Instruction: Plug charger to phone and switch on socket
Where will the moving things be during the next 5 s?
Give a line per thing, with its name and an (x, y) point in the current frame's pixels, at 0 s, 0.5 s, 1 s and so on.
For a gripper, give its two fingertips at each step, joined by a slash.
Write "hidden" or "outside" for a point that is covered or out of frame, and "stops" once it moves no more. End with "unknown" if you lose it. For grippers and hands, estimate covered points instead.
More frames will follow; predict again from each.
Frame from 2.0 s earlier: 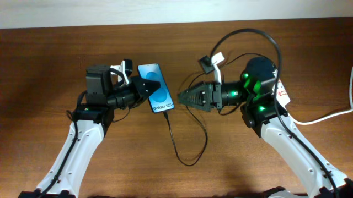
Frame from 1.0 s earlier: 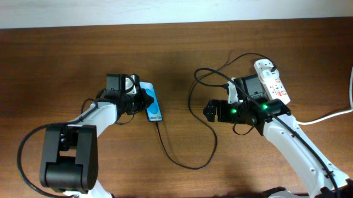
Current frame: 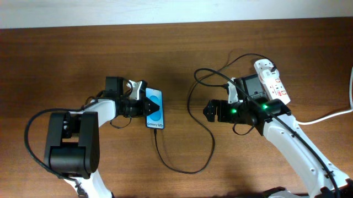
blue-screen smartphone: (154, 108) (155, 108) (161, 107) (164, 107) (163, 108) stops
robot's left gripper: (157, 108)/(160, 108) (156, 107)/(166, 106) (166, 108)/(169, 108) (165, 107)/(176, 104) (160, 108)/(174, 104) (147, 111)/(167, 105) (103, 133)/(133, 126) (70, 185)/(105, 178) stops
robot's right gripper: (205, 112)/(228, 114) (205, 112)/(228, 114) (205, 112)/(228, 114) (205, 112)/(228, 114) (205, 112)/(228, 114) (205, 112)/(228, 114) (203, 110)/(226, 112) (248, 107)/(248, 107) (278, 78)/(278, 78) (281, 84)/(281, 84) (281, 78)/(282, 78)

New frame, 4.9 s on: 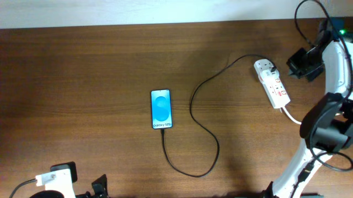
robot's right gripper: (289, 74)/(289, 74) (278, 78)/(278, 78) (277, 80)/(277, 80) (276, 81)/(276, 81) (276, 82)/(276, 82) (289, 85)/(289, 85) (350, 98)/outside outside (324, 156)/outside (285, 109)/(303, 115) (267, 112)/(284, 120)

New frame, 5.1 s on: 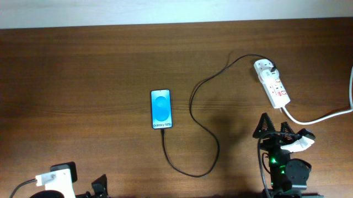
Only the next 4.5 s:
robot's left gripper: (70, 185)/(105, 178) (70, 185)/(105, 178) (70, 185)/(105, 178) (66, 161)/(99, 154) (85, 135)/(115, 130) (89, 126)/(119, 123) stops

